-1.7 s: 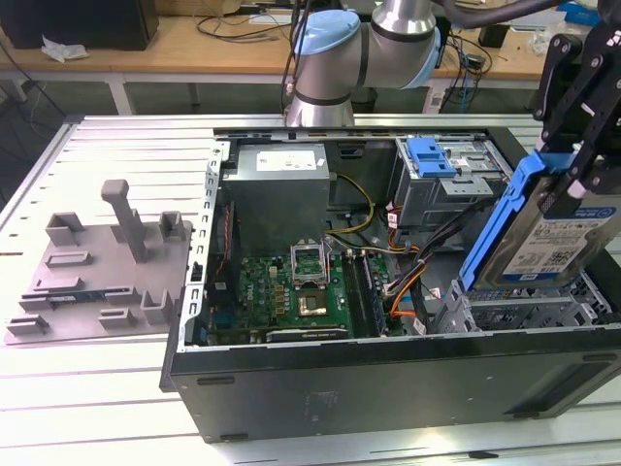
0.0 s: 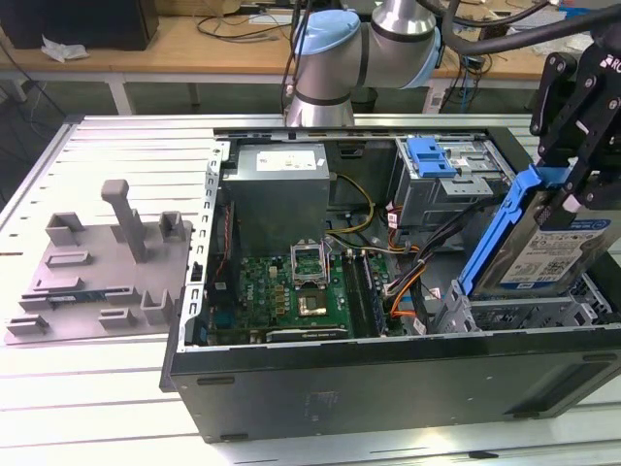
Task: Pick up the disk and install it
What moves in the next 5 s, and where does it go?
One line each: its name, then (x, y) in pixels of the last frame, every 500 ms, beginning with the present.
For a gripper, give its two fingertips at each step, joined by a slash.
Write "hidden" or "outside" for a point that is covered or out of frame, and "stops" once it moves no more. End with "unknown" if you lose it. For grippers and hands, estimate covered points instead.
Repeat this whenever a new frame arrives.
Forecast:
hard drive in blue caddy: (540, 238) (547, 229) (554, 221) stops
gripper: (534, 196)/(549, 220) (530, 207)/(545, 232) (548, 178)/(565, 202) stops

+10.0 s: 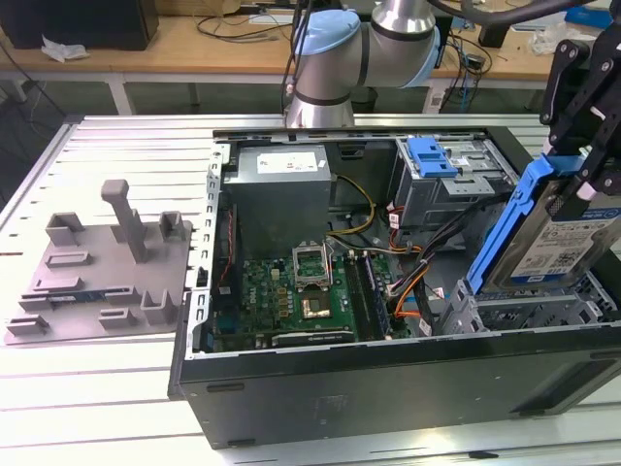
hard drive in blue caddy: (550, 228) (547, 232) (545, 237) (542, 242) (538, 247) (535, 251) (532, 255) (529, 260) (527, 264) (525, 268) (520, 276)
gripper: (543, 188)/(561, 212) (541, 192)/(558, 216) (539, 197)/(555, 221) (535, 203)/(552, 227) (533, 207)/(549, 231) (530, 212)/(545, 236) (527, 216)/(542, 240) (524, 221)/(539, 245) (521, 226)/(536, 249) (519, 230)/(533, 253) (516, 234)/(530, 257)

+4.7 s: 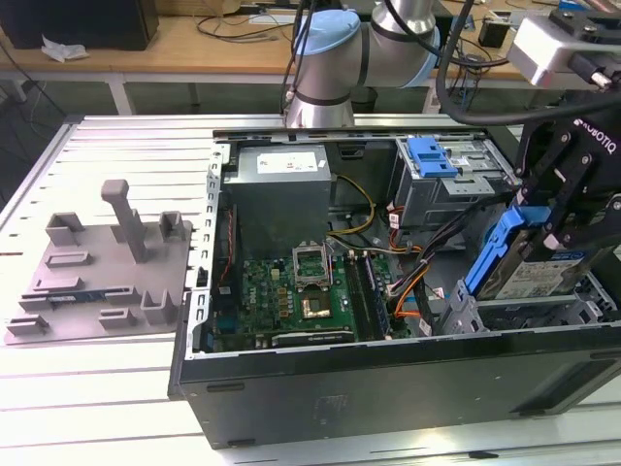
hard drive in blue caddy: (524, 269) (517, 281) (509, 294) (502, 306) (495, 318) stops
gripper: (518, 232)/(532, 255) (516, 235)/(530, 259) (512, 226)/(536, 266) (512, 226)/(536, 266) (512, 226)/(536, 266) (512, 226)/(536, 266) (507, 220)/(531, 257) (500, 208)/(523, 241) (491, 194)/(513, 224) (485, 179)/(505, 207) (493, 176)/(514, 202)

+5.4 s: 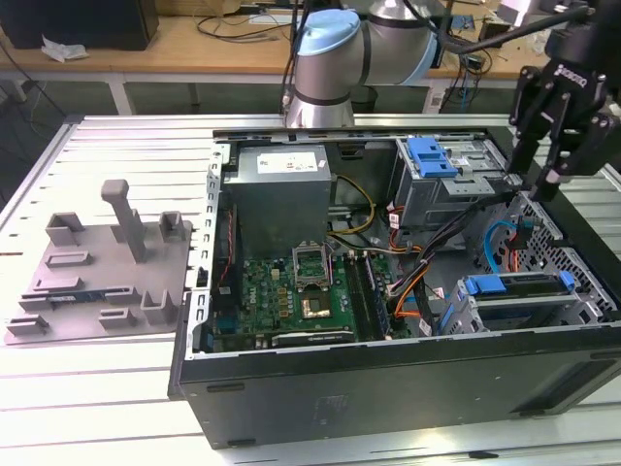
gripper: (511, 174)/(533, 199) (535, 174)/(558, 198) (556, 180)/(584, 201) (558, 182)/(584, 203) (556, 185)/(578, 206) (559, 191)/(581, 210) (560, 196)/(581, 215) (553, 198)/(573, 215) (547, 201)/(562, 215) (540, 207)/(552, 217) (533, 212)/(543, 222)

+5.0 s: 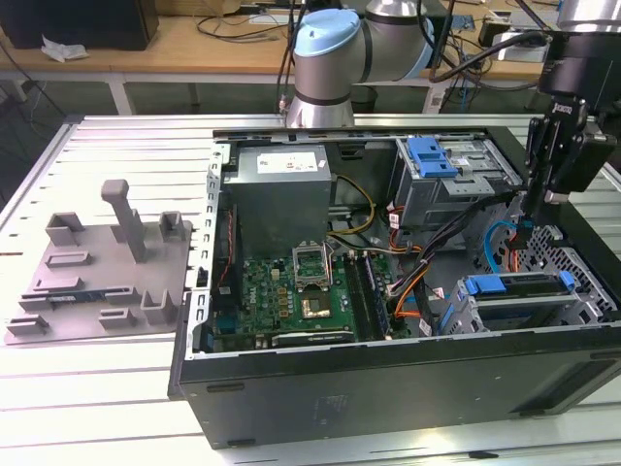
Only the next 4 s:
gripper: (533, 212)/(543, 222) (529, 214)/(539, 224) (526, 212)/(535, 221) (526, 214)/(535, 223) (524, 214)/(533, 223) stops

